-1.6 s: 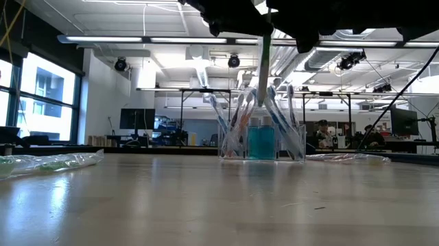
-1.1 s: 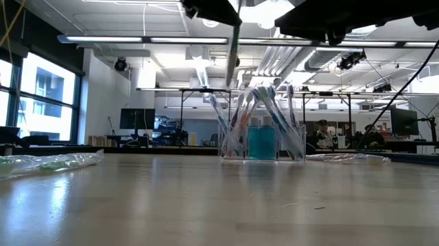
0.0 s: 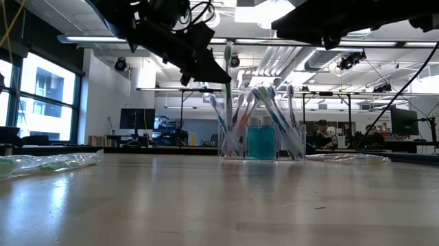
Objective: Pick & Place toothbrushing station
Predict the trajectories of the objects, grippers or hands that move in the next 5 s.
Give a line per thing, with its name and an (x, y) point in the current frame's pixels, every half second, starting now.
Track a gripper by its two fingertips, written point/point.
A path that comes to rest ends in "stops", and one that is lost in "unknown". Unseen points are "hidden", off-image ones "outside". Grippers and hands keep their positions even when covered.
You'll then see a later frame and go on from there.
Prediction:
wrapped green toothbrush: (228, 87) (228, 97) (228, 107) (228, 117) (229, 114) (230, 111) (233, 110) (230, 114) stops
robot's left gripper: (229, 80)/(229, 80) (228, 95)/(228, 95) (230, 112)/(231, 111) (227, 116)/(231, 113) (228, 113)/(232, 110) (233, 110)/(236, 106) (234, 108)/(237, 105) (229, 111)/(235, 107) (230, 107)/(236, 101) (228, 88)/(234, 82) (214, 66)/(218, 60)
robot's right gripper: (273, 25)/(278, 33) (272, 26)/(276, 34) (272, 26)/(275, 34) (272, 28)/(275, 36) (272, 28)/(275, 36) (272, 29)/(275, 37) (272, 29)/(275, 37) (272, 29)/(275, 37) (273, 32)/(276, 39) (273, 32)/(276, 39) (287, 41)/(297, 42)

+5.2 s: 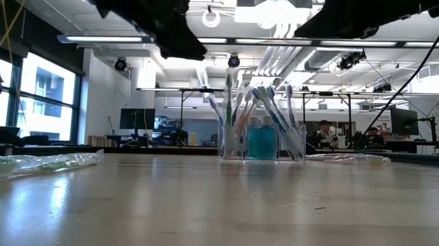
wrapped green toothbrush: (47, 164) (47, 164) (47, 164) (47, 164) (47, 164) (54, 165) (71, 165) (71, 165) (70, 165) (73, 163) (101, 135)
robot's left gripper: (204, 59)/(207, 52) (158, 69)/(155, 59) (123, 89)/(125, 76) (79, 106)/(85, 98) (61, 128)/(72, 128) (57, 159)/(65, 163) (77, 137)/(82, 139) (93, 151)/(96, 147) (106, 158)/(108, 156) (97, 175)/(97, 175) (124, 153)/(124, 153)
robot's right gripper: (296, 34)/(306, 35) (299, 32)/(308, 34) (298, 33)/(306, 34) (296, 33)/(303, 35) (292, 39)/(298, 42) (287, 49)/(292, 52) (287, 49)/(292, 52) (287, 52)/(292, 54) (284, 54)/(289, 57) stops

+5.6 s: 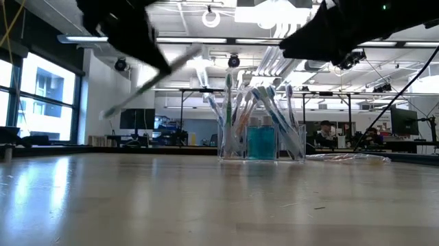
wrapped green toothbrush: (152, 81) (169, 3) hidden hidden hidden hidden hidden hidden (275, 27) (271, 56) (286, 60)
robot's left gripper: (170, 73)/(170, 73) outside outside outside outside outside outside outside/(282, 3) outside/(277, 10) outside outside
robot's right gripper: (281, 48)/(284, 55) (276, 12)/(271, 40) outside/(271, 16) outside/(270, 0) outside/(268, 2) outside/(265, 7) outside/(260, 5) outside outside (262, 24)/(262, 25) (280, 39)/(280, 39)

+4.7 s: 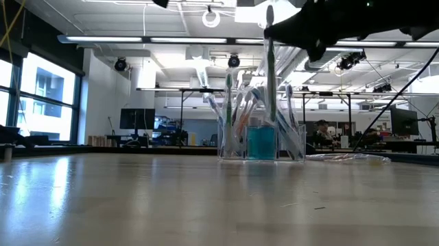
wrapped green toothbrush: (271, 64) (296, 58) (293, 79) (290, 101) (288, 118) stops
robot's left gripper: outside (198, 24)/(191, 23) (194, 79)/(189, 77) (202, 79)/(195, 72) (210, 73)/(202, 63) (209, 77)/(200, 66) (208, 78)/(199, 67) (208, 78)/(199, 67) (206, 80)/(197, 70) stops
robot's right gripper: (265, 32)/(265, 32) (288, 36)/(288, 36) (277, 68)/(277, 68) (281, 88)/(282, 88) (277, 103)/(277, 103) (276, 107)/(277, 108) (275, 110)/(279, 112) (270, 107)/(279, 110) (275, 100)/(281, 103) (289, 93)/(294, 97) (344, 120)/(347, 125)

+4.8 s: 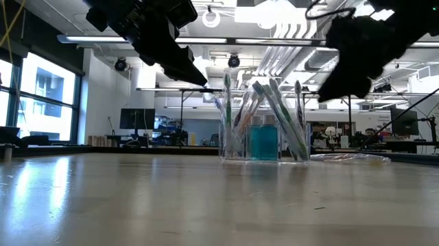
wrapped orange toothbrush: (348, 159) (348, 159) (348, 159) (348, 159) (346, 158) (342, 141) (338, 113) (325, 36) hidden hidden hidden
robot's left gripper: (204, 82)/(195, 72) (205, 81)/(196, 71) (201, 88)/(192, 79) (200, 88)/(191, 80) (200, 88)/(191, 80) (200, 88)/(191, 80) (201, 88)/(192, 79) (200, 88)/(191, 79) (198, 83)/(188, 68) (200, 63)/(189, 40) outside
robot's right gripper: (314, 92)/(314, 99) (342, 125)/(348, 127) (351, 139)/(359, 138) (354, 158)/(363, 155) (357, 167)/(363, 165) (360, 159)/(360, 159) (349, 127)/(350, 127) (321, 46)/(322, 46) (323, 8)/(323, 8) outside outside

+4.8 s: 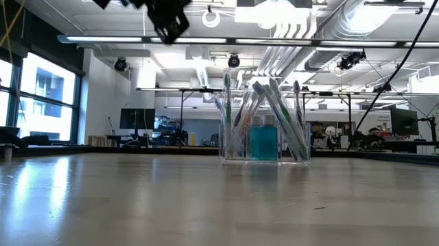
wrapped orange toothbrush: hidden hidden hidden hidden hidden (250, 1) hidden hidden hidden hidden (170, 7)
robot's left gripper: (190, 4)/outside outside outside outside outside outside outside outside outside outside (206, 3)/(206, 2)

